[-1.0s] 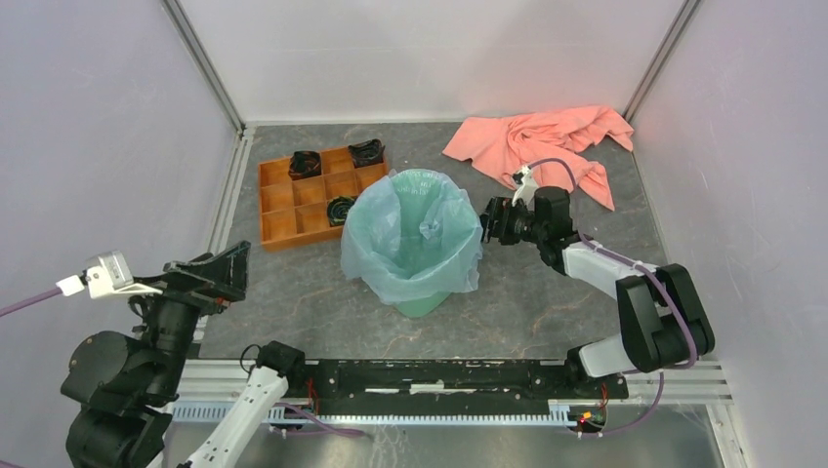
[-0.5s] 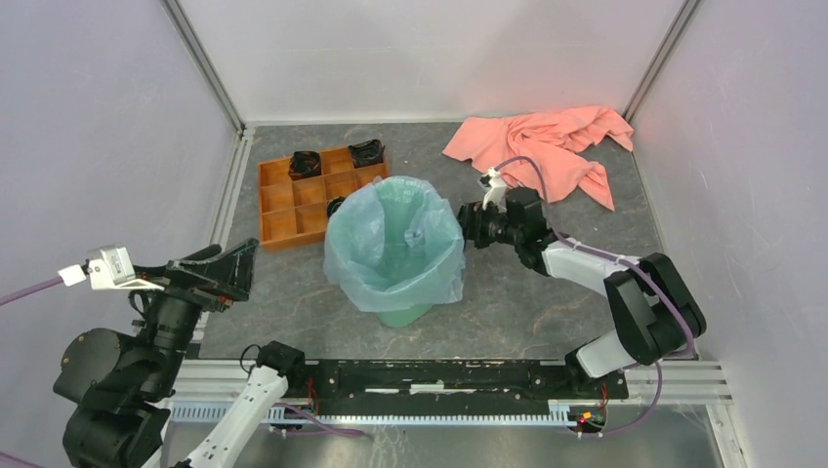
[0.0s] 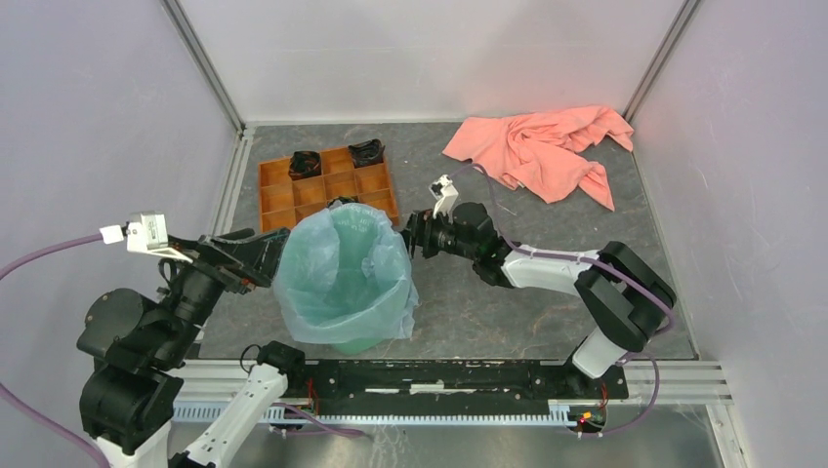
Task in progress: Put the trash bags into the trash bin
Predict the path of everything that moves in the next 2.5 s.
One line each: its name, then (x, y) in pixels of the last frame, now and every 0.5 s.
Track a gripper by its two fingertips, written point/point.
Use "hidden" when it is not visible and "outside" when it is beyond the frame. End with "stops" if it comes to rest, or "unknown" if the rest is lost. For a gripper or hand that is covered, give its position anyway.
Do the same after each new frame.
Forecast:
green trash bin with translucent liner: (345, 277) (345, 277) (341, 276) (335, 274) stops
robot's left gripper: (256, 226)/(287, 225) (262, 228)/(292, 228) (290, 228)/(319, 231) (267, 221)/(293, 227) (249, 214)/(275, 218) (247, 176)/(278, 182)
robot's right gripper: (386, 243)/(406, 237) (440, 238)/(463, 229) (429, 307)/(448, 294) (390, 287)/(405, 276) (455, 268)/(485, 249) (566, 214)/(609, 185)

